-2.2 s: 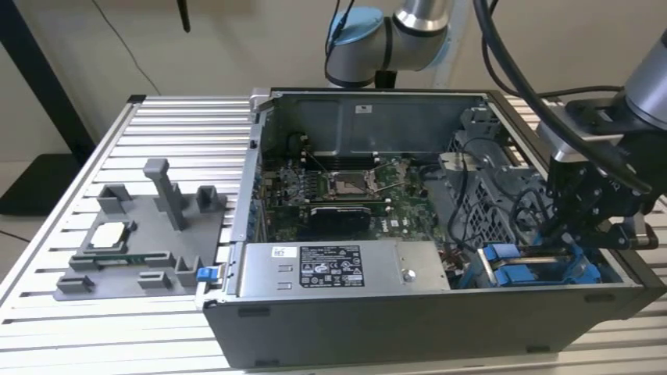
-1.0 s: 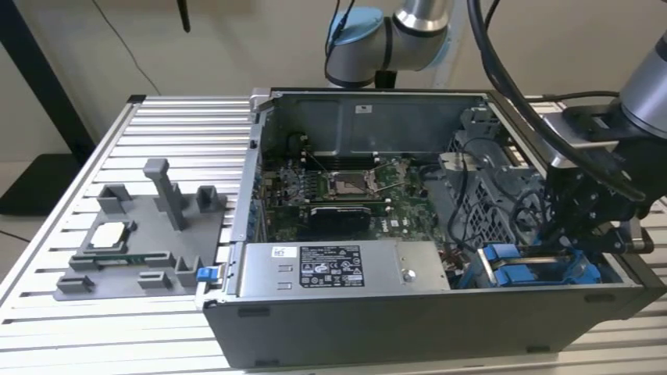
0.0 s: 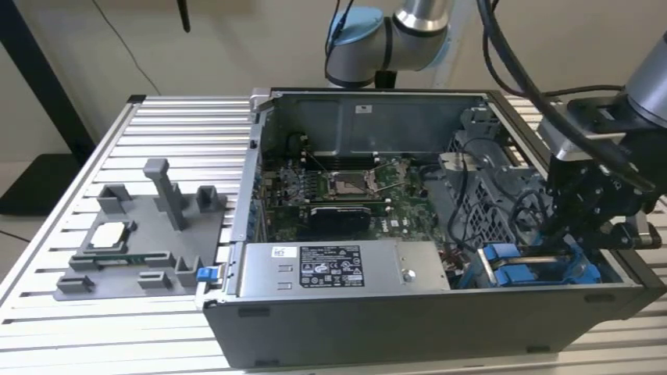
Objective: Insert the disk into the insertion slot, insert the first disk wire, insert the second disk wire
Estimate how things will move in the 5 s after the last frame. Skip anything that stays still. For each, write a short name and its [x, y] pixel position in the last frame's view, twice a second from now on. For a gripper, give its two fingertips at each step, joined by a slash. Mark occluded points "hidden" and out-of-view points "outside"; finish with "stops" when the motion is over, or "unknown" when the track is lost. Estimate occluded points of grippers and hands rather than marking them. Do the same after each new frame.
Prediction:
gripper: [543, 200]/[582, 263] [551, 188]/[594, 251] [556, 180]/[600, 244] [557, 180]/[602, 243] [562, 179]/[608, 241] [570, 176]/[618, 236] [581, 175]/[629, 235] [582, 176]/[631, 235] [577, 178]/[624, 237] [574, 180]/[621, 240] [587, 215]/[587, 215]

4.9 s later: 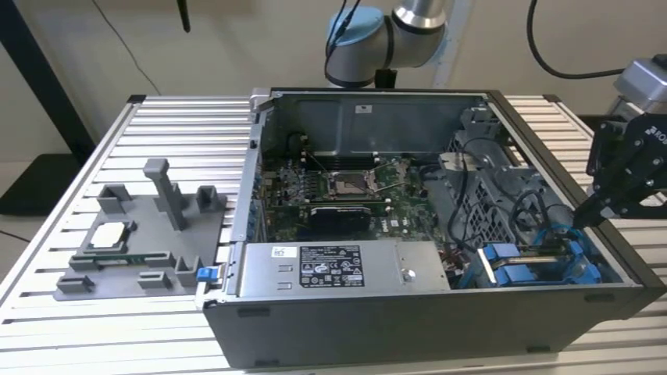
black disk wire: [535, 211] [534, 211] [534, 211] [534, 211] [534, 210] [533, 210] [532, 209] [529, 207] [525, 206] [521, 206] [517, 207]
gripper: [587, 215]/[587, 215] [587, 216]/[587, 216] [587, 216]/[587, 216] [587, 215]/[587, 215] [587, 213]/[587, 213] [585, 208]/[585, 208] [581, 203]/[581, 203] [573, 200]/[573, 200] [559, 200]/[559, 200] [546, 201]/[546, 201] [535, 204]/[535, 204]

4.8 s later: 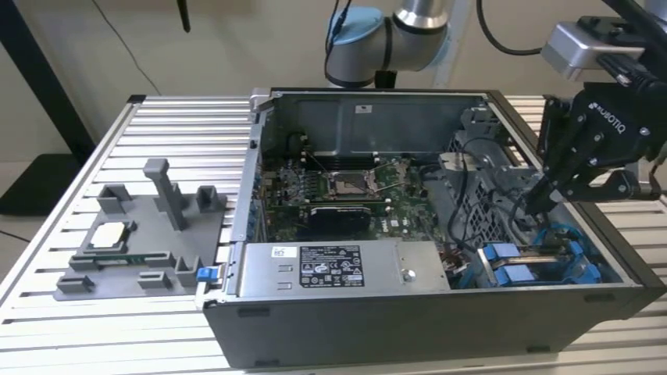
gripper: [540, 203]/[540, 203] [532, 207]/[532, 207] [530, 213]/[530, 213] [537, 215]/[537, 215] [547, 216]/[547, 216] [548, 216]/[548, 216] [548, 219]/[548, 219] [547, 225]/[547, 225] [545, 227]/[545, 227] stops

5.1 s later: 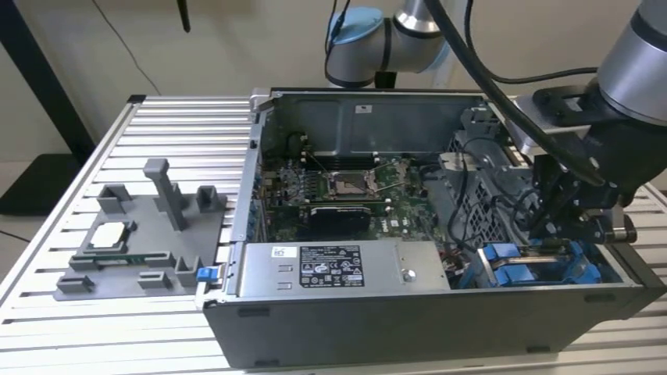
gripper: [542, 227]/[542, 227] [544, 228]/[544, 228] [545, 231]/[545, 231] [544, 233]/[544, 233] [545, 234]/[545, 234] [545, 235]/[545, 235] [544, 237]/[544, 237] [542, 240]/[542, 240] [534, 200]/[567, 267] [541, 189]/[576, 257] [545, 182]/[582, 251]

